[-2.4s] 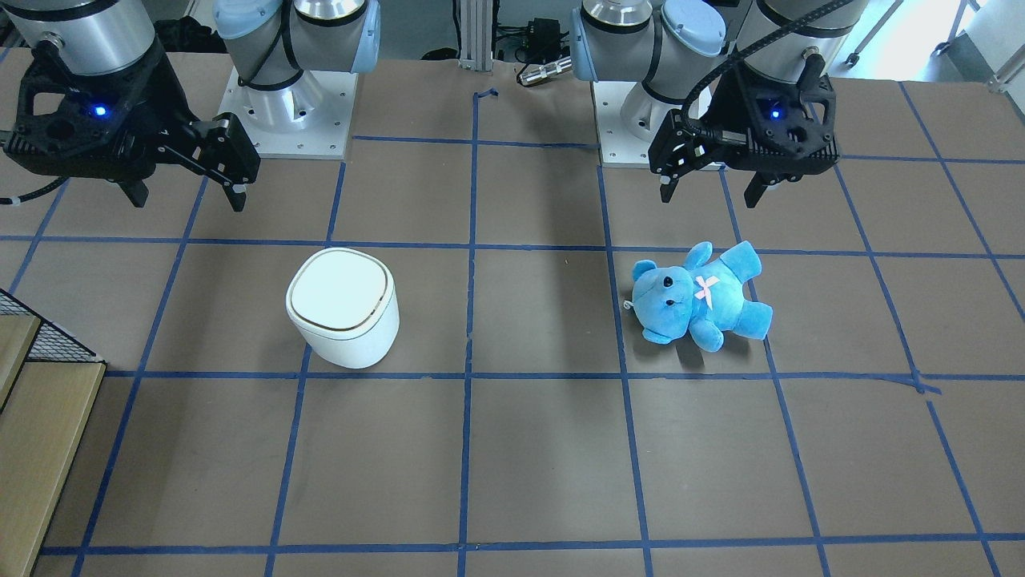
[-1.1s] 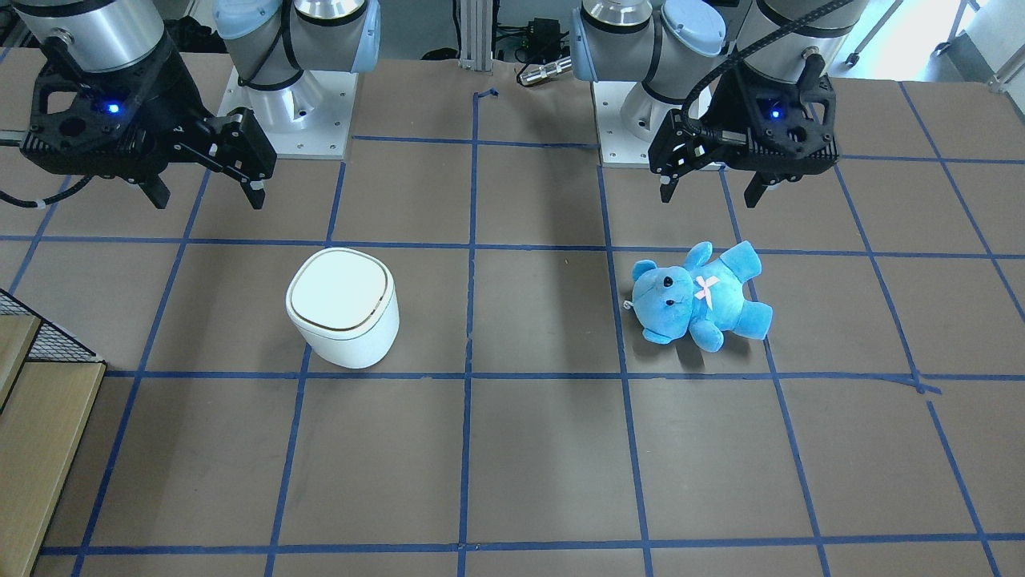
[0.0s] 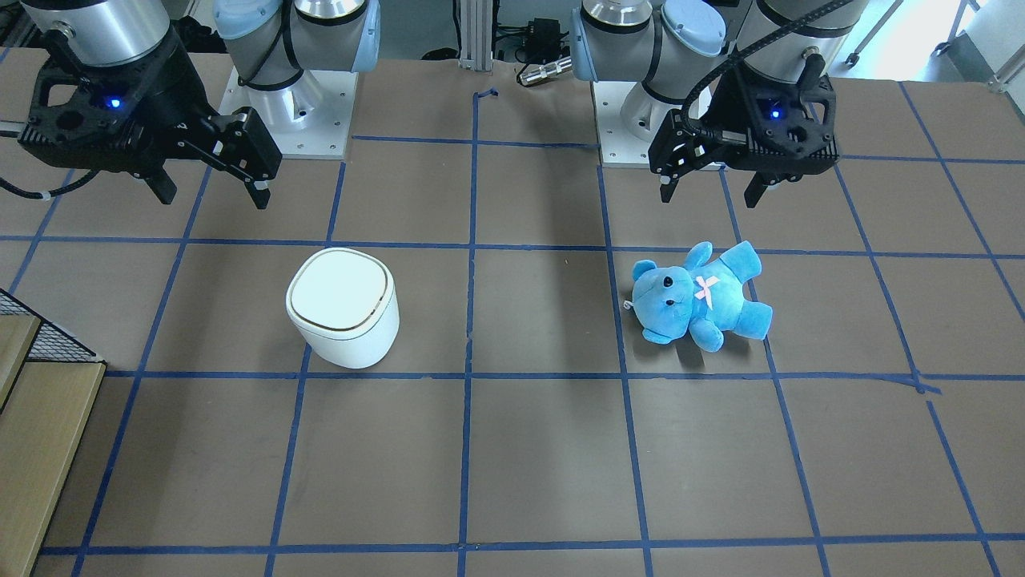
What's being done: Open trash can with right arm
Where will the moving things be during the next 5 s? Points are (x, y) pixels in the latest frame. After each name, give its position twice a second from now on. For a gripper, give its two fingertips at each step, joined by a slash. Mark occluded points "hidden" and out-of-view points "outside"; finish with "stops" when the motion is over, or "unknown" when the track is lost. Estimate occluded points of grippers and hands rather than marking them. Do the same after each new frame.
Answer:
robot's right gripper: (262, 203)/(175, 198) (268, 203)/(182, 197) (348, 213)/(273, 207) (342, 233)/(327, 233) (328, 280)/(328, 280) (311, 303)/(311, 303) (316, 302)/(315, 302) (316, 294)/(316, 294) stops

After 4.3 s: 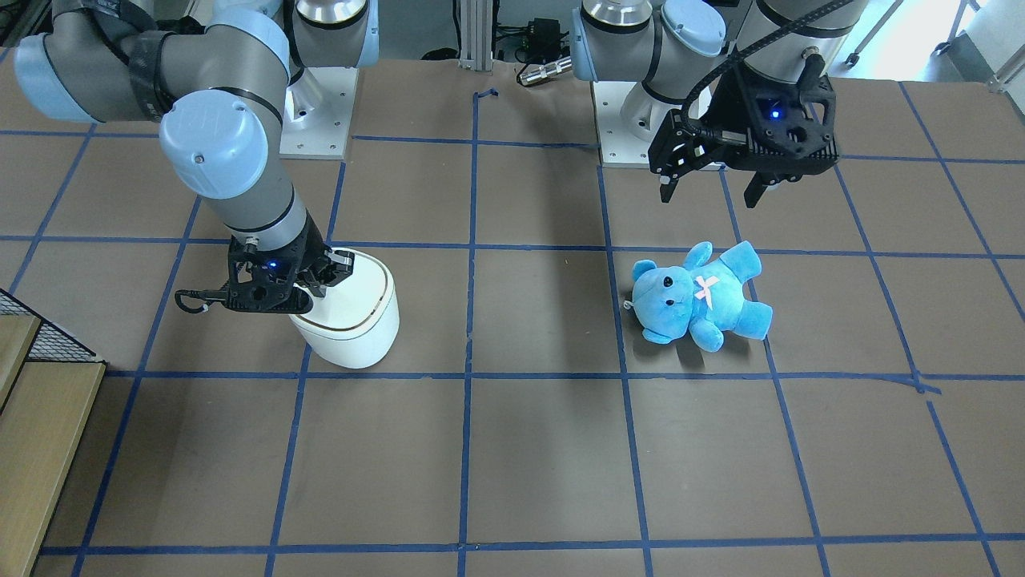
robot's right gripper: (321, 289)/(321, 289) (322, 291)/(321, 291) (321, 291)/(321, 291) (321, 289)/(320, 289) (305, 256)/(305, 256) (276, 218)/(276, 218) (259, 226)/(215, 225) (240, 225)/(147, 227) (241, 228)/(149, 230) (239, 230)/(147, 231) (244, 211)/(155, 212)

